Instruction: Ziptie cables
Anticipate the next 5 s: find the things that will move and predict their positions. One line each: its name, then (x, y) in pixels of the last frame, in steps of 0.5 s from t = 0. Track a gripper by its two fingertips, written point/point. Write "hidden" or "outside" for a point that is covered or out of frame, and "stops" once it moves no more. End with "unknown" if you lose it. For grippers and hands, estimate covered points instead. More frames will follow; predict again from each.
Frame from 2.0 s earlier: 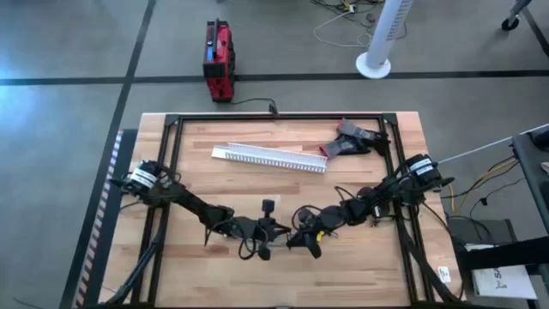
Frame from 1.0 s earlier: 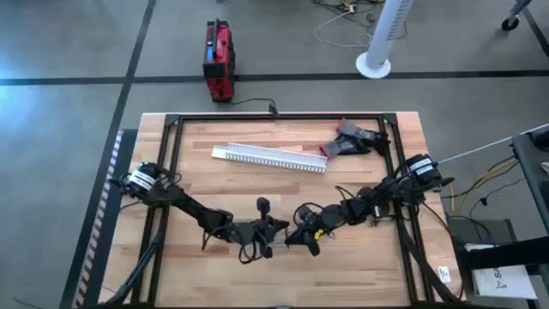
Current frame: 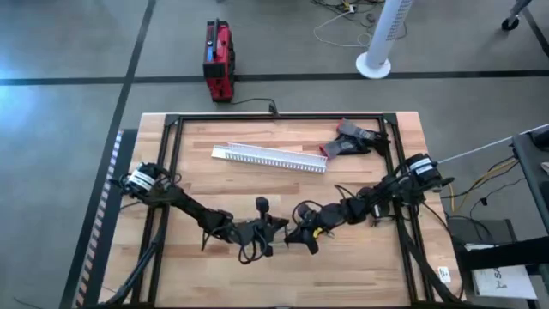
black zip tie: (286, 234) (285, 232) (284, 230) (283, 228) stops
right gripper: (284, 241)/(284, 239) (283, 238)/(283, 236) (282, 236)/(282, 233) (281, 232)/(281, 229) (280, 227)/(280, 225) (279, 223)/(279, 221) (279, 223)/(279, 221) (279, 224)/(279, 221) (281, 230)/(280, 226) (285, 237)/(283, 227) (287, 229)/(287, 217)

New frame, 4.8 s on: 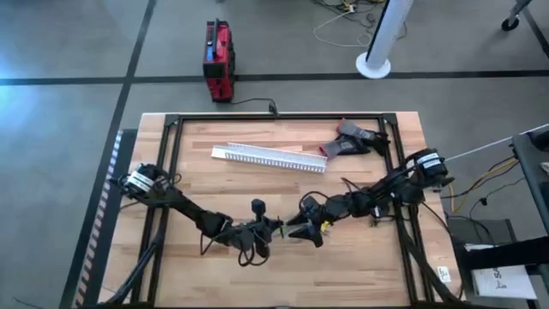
left gripper: (284, 221)/(284, 224) (283, 214)/(283, 216) (282, 211)/(282, 214) (280, 210)/(280, 213) (281, 211)/(281, 214) (281, 212)/(281, 214) (281, 212)/(281, 214) (281, 212)/(281, 216) (278, 211)/(278, 218) (273, 207)/(273, 219) (281, 208)/(278, 221)
right gripper: (287, 235)/(286, 224) (286, 221)/(288, 207) (279, 218)/(283, 205) (275, 219)/(280, 208) (276, 220)/(282, 210) (276, 219)/(281, 210) (276, 218)/(281, 211) stops

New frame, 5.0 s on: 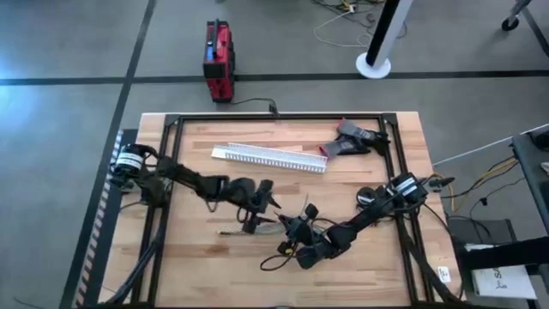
black zip tie: (282, 220) (282, 220) (282, 219) (278, 215) (268, 202) (267, 202) (268, 206) (269, 210) stops
left gripper: (281, 208)/(278, 221) (284, 215)/(280, 220) (281, 215)/(280, 217) (274, 209)/(274, 210) (254, 184)/(254, 186) (250, 188)/(250, 192) (268, 201)/(265, 208) (283, 211)/(279, 218) (279, 213)/(277, 217) (270, 211)/(269, 213) (261, 210)/(261, 212)

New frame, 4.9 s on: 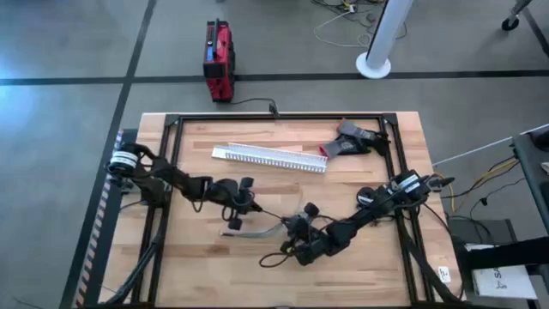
black zip tie: (265, 212) (267, 209) (270, 206) (275, 198) (278, 195) (280, 197) (283, 196) stops
left gripper: (262, 209)/(262, 211) (257, 213)/(257, 218) (253, 219)/(253, 227) (256, 228)/(254, 236) (255, 230)/(255, 233) (251, 231)/(251, 234) (247, 232)/(247, 234) (245, 232)/(245, 235) (242, 234)/(242, 236) stops
right gripper: (280, 221)/(282, 218) (285, 218)/(287, 216) (288, 217)/(290, 214) (293, 218)/(295, 215) (296, 219)/(298, 216) (298, 221)/(299, 218) (300, 222)/(302, 219) (303, 221)/(305, 218) (304, 220)/(307, 217) (303, 219)/(309, 215) (303, 218)/(311, 214)

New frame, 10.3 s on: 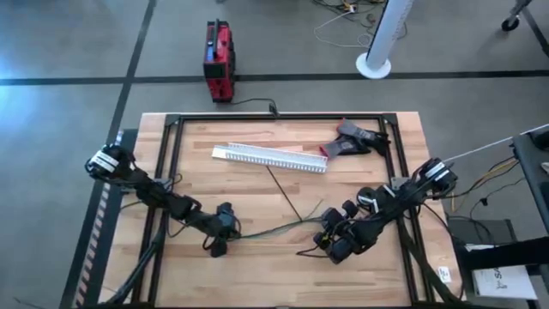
right gripper: (317, 221)/(325, 215) (317, 221)/(326, 215) (320, 221)/(329, 215) (317, 220)/(325, 213) (295, 230)/(305, 221) (278, 236)/(282, 227) (281, 228)/(285, 221) (288, 224)/(290, 219) (289, 219)/(291, 215) (290, 217)/(293, 213) (295, 219)/(298, 215)

